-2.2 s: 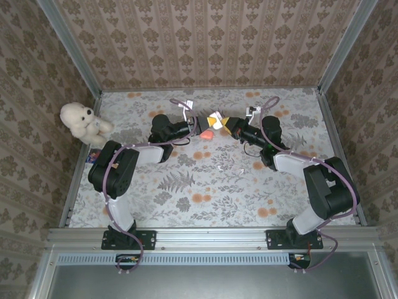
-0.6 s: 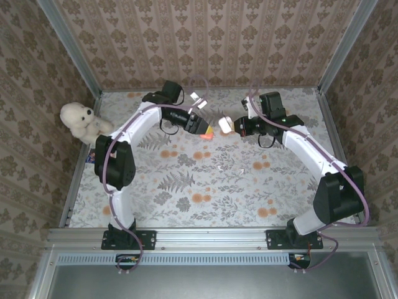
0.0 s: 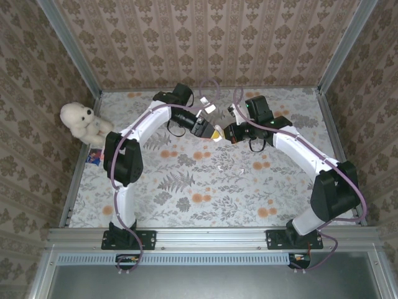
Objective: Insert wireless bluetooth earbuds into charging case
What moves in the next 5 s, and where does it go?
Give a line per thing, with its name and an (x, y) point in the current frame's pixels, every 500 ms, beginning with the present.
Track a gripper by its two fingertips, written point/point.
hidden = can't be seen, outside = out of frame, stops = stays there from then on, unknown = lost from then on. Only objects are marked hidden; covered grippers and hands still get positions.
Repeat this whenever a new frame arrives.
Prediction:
white charging case: (218, 133) (218, 133) (218, 133) (217, 132) (217, 131) (212, 127) (200, 119) (188, 110) (185, 108) stops
robot's left gripper: (217, 134)/(219, 137) (217, 135)/(218, 137) (215, 132)/(217, 134) (216, 132)/(217, 133) (217, 133)/(218, 134) (210, 132)/(211, 133) (197, 120)/(199, 123) (189, 112)/(192, 114) (185, 110)/(188, 112) stops
robot's right gripper: (224, 133)/(224, 133) (224, 133)/(224, 133) (224, 133)/(224, 133) (223, 132)/(224, 132) (223, 132)/(223, 132) (226, 128)/(236, 127) (218, 162)/(229, 162) (211, 165)/(221, 162) (213, 164)/(223, 160) (214, 166)/(223, 164) (215, 167)/(223, 164)

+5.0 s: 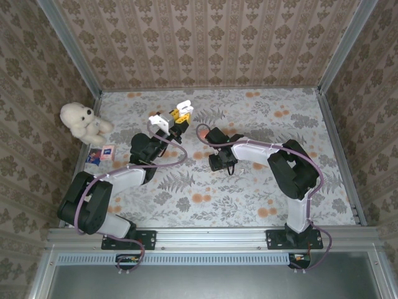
white charging case: (185, 108) (185, 108) (185, 108) (190, 108) (202, 106) (216, 101) (217, 96) stops
robot's left gripper: (185, 110)/(188, 112) (185, 110)/(188, 112) (186, 110)/(189, 112) (187, 108)/(190, 111) (202, 109)/(205, 112) (217, 102)/(221, 105) (217, 97)/(220, 100) stops
robot's right gripper: (215, 167)/(223, 164) (215, 168)/(222, 165) (217, 168)/(221, 166) (218, 148)/(222, 148) (225, 107)/(229, 107) (227, 96)/(229, 97) (225, 95)/(227, 96) (225, 94)/(227, 95) (223, 95)/(225, 95) (218, 96)/(220, 97) (218, 97)/(220, 98)

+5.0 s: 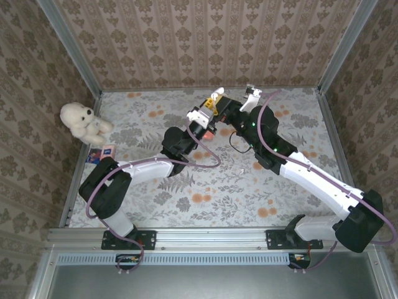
white charging case: (217, 96) (218, 97) (218, 97) (218, 100) (217, 103) (218, 106) (218, 107) hidden hidden (217, 108) (216, 107)
white earbud: (217, 95) (217, 96) (217, 98) (217, 101) (217, 105) (217, 108) hidden hidden hidden (216, 109) (216, 109)
robot's left gripper: (218, 98)/(222, 101) (219, 99)/(223, 101) (219, 99)/(223, 101) (216, 101)/(219, 104) (217, 106)/(220, 109) stops
robot's right gripper: (218, 97)/(219, 98) (219, 98)/(221, 99) (220, 97)/(226, 99) (236, 94)/(245, 96) (227, 105)/(236, 104) (221, 112)/(226, 111) (215, 109)/(222, 107) (212, 108)/(219, 106) (214, 105)/(218, 105) (220, 105)/(224, 105) (220, 100)/(223, 101)

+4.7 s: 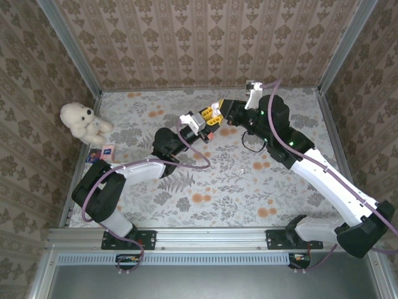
robot's right gripper: (221, 101)/(224, 102) (219, 100)/(222, 101) (219, 100)/(221, 101) (217, 102)/(219, 102) (216, 102)/(218, 102) (215, 100)/(222, 101) (213, 107)/(221, 107) (211, 106)/(218, 106) (210, 106)/(216, 106) (213, 105)/(216, 105) (223, 98)/(225, 98)

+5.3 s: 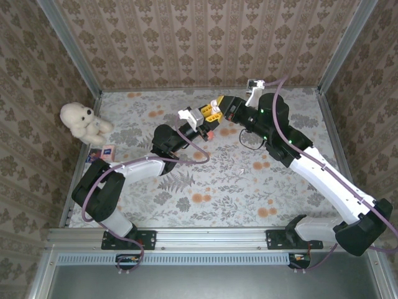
white charging case: (216, 106) (216, 105) (216, 105) (217, 107) (217, 109) (217, 112) (216, 114) (216, 117) stops
white earbud: (215, 108) hidden hidden (215, 109) (216, 111) (216, 114) (216, 116) (215, 119) stops
robot's left gripper: (219, 107)/(221, 110) (219, 107)/(221, 110) (219, 106)/(221, 110) (219, 108)/(222, 111) (219, 111)/(222, 114) (220, 112)/(222, 116) (217, 112)/(219, 115) (217, 120)/(219, 123) stops
robot's right gripper: (219, 99)/(221, 100) (216, 101)/(217, 102) (215, 104)/(216, 105) (219, 105)/(220, 106) (219, 106)/(223, 110) (217, 102)/(225, 110) (225, 104)/(237, 111) (224, 115)/(226, 116) (218, 119)/(219, 119) (219, 122)/(220, 122) (215, 124)/(216, 124)

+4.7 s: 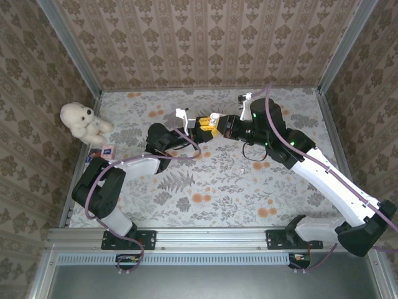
robot's left gripper: (218, 122)/(219, 125) (217, 121)/(218, 125) (218, 122)/(219, 125) (218, 122)/(219, 125) (218, 122)/(219, 125) (212, 119)/(213, 122) (209, 117)/(211, 121) stops
robot's right gripper: (216, 123)/(217, 123) (214, 121)/(215, 122) (219, 115)/(220, 115) (218, 121)/(219, 121) (219, 124)/(220, 124) (236, 137)/(247, 140) (239, 169)/(252, 170) (237, 168)/(249, 170) (235, 168)/(246, 171) (237, 169)/(244, 171) (242, 170)/(247, 171)

